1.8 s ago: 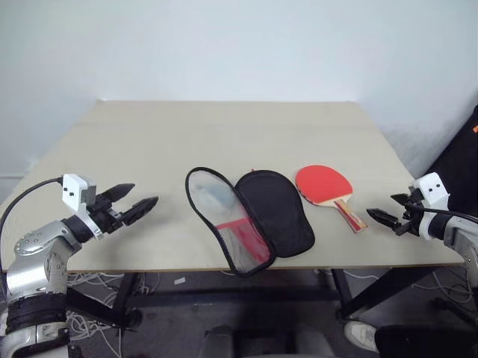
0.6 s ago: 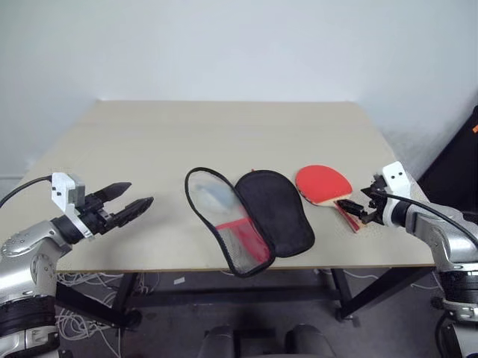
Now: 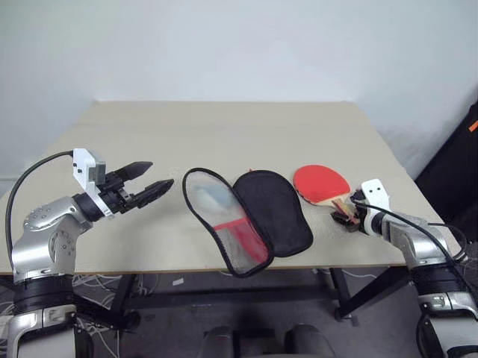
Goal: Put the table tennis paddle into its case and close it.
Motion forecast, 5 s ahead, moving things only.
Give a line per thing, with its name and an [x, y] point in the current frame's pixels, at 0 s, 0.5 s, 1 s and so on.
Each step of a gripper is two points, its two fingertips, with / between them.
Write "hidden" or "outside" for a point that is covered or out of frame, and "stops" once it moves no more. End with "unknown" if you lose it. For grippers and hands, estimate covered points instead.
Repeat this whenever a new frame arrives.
red table tennis paddle: [326, 192] [336, 187] [283, 184] [278, 193] [275, 199] [268, 203] [265, 198] [268, 187] [268, 202] [277, 205] [281, 206]
red and black paddle case: [249, 218] [249, 218] [249, 218] [249, 218] [247, 222] [244, 227] [244, 229] [248, 227] stops
left gripper: [153, 163]/[174, 180] [156, 168]/[177, 184] [168, 168]/[186, 185] [176, 171]/[192, 187] stops
right gripper: [331, 213]/[350, 198] [343, 205]/[355, 195] [292, 208]/[302, 199] [284, 217]/[292, 208] [281, 222]/[289, 213] [276, 225]/[284, 216] [275, 221]/[283, 212] [279, 214]/[288, 204] [280, 227]/[289, 218] [287, 228]/[295, 219] [290, 228]/[298, 219]

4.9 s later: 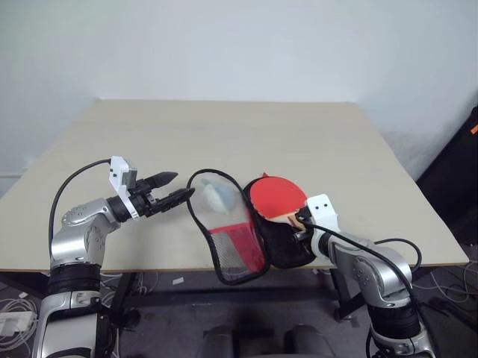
red and black paddle case: [250, 225] [247, 223] [245, 221] [246, 219] [259, 215] [275, 213] [276, 215] [276, 216] [277, 218] [279, 218] [283, 218]
left gripper: [178, 173]/[196, 189] [178, 173]/[196, 188] [177, 173]/[194, 189] [171, 181]/[185, 195] [197, 198]/[205, 205] [255, 204]/[261, 208] [260, 216]/[264, 220] [264, 228]/[268, 232] [267, 239]/[270, 242] [270, 237]/[273, 240] [275, 236]/[279, 239]
right gripper: [291, 228]/[300, 219] [284, 229]/[292, 220] [274, 224]/[289, 212] [276, 210]/[301, 193] [312, 210]/[333, 188] [331, 216]/[346, 186] [328, 217]/[343, 187] [324, 218]/[340, 189] [322, 221]/[338, 192] [322, 226]/[336, 195] [323, 231]/[333, 199]

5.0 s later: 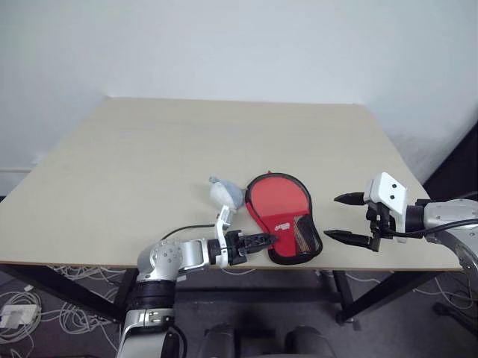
left gripper: [275, 236]/[279, 239] [274, 239]/[278, 242] [274, 241]/[277, 244] [270, 245]/[273, 249] [262, 246]/[265, 249] [273, 238]/[276, 242] [282, 233]/[285, 237] [287, 231]/[290, 234] [289, 231]/[292, 235] [287, 234]/[289, 237] [281, 236]/[284, 240]
right gripper: [323, 231]/[333, 199] [322, 231]/[332, 198] [321, 231]/[330, 197] [320, 231]/[328, 196] [317, 231]/[326, 197] [315, 232]/[325, 198] [313, 233]/[323, 200] [312, 233]/[322, 200] [310, 233]/[320, 199] stops

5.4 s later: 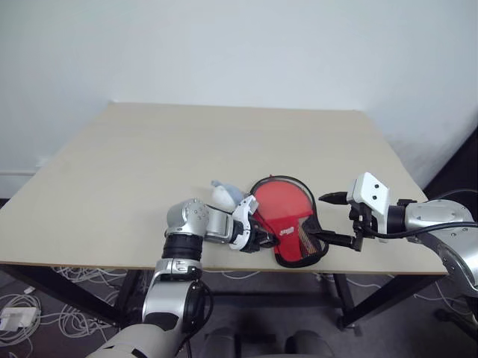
red table tennis paddle: [286, 210] [285, 221] [284, 234] [282, 242] stops
red and black paddle case: [288, 221] [287, 233] [286, 247] [284, 255] stops
blue and white plush zipper charm: [228, 197] [225, 202] [223, 208] [221, 211] [221, 211] [221, 211] [221, 211] [222, 212] [226, 213] stops
left gripper: [277, 239]/[279, 242] [274, 253]/[276, 257] [272, 270]/[274, 274] [264, 272]/[268, 278] [241, 232]/[250, 242] [217, 191]/[233, 207] [205, 181]/[223, 196] [208, 195]/[225, 208] [214, 202]/[231, 214] [218, 203]/[232, 213] [221, 205]/[230, 211]
right gripper: [307, 230]/[318, 198] [305, 233]/[315, 200] [302, 235]/[312, 201] [299, 233]/[309, 200] [292, 226]/[304, 195] [286, 219]/[299, 190] [277, 201]/[286, 187] [268, 196]/[271, 193] [260, 207]/[263, 205] [258, 213]/[260, 210] [258, 214]/[260, 211]

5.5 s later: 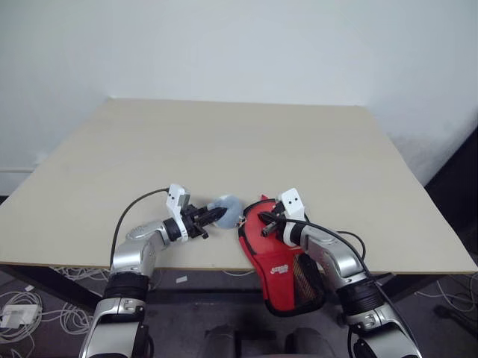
blue and white plush zipper charm: [226, 211] [225, 207] [224, 200] [227, 195] [236, 191] [242, 184] [255, 181] [265, 184] [274, 190] [284, 195] [268, 188]
left gripper: [224, 207]/[228, 209] [223, 202]/[227, 203] [221, 195]/[225, 196] [226, 189]/[230, 191] [235, 185]/[239, 187] [243, 178]/[246, 181] [256, 175]/[259, 177] [265, 179]/[265, 185] [274, 185]/[271, 196] [282, 191]/[277, 207] [261, 178]/[264, 207]
right gripper: [258, 216]/[260, 213] [257, 216]/[259, 213] [257, 216]/[259, 213] [256, 216]/[258, 213] [256, 216]/[258, 213] [255, 216]/[257, 213] [255, 216]/[257, 213] [254, 217]/[256, 214] [254, 217]/[256, 214] [253, 218]/[255, 215] [248, 220]/[250, 217]

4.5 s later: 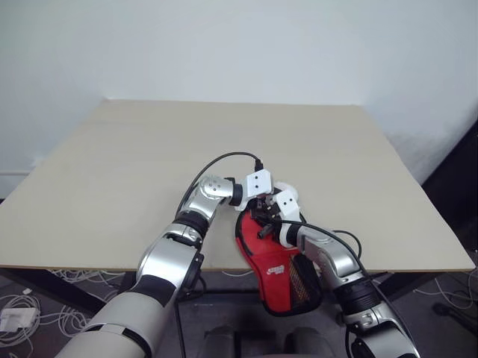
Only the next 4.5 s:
blue and white plush zipper charm: [284, 195] [268, 188] [268, 181] [272, 179] [276, 177] [276, 177] [276, 177] [275, 178] [277, 179] [279, 180]
left gripper: [282, 191]/[277, 207] [261, 178]/[264, 207] [260, 182]/[268, 204] [267, 198]/[272, 211] [272, 211]/[275, 214] [273, 216]/[276, 219] [273, 220]/[276, 223] [270, 219]/[273, 222] stops
right gripper: [253, 218]/[255, 215] [248, 220]/[250, 217] [254, 218]/[257, 214] [261, 216]/[266, 211] [269, 213]/[277, 203] [266, 184]/[282, 173] [264, 163]/[286, 152] [264, 172]/[279, 168] [270, 174]/[278, 171] [275, 175]/[279, 172]

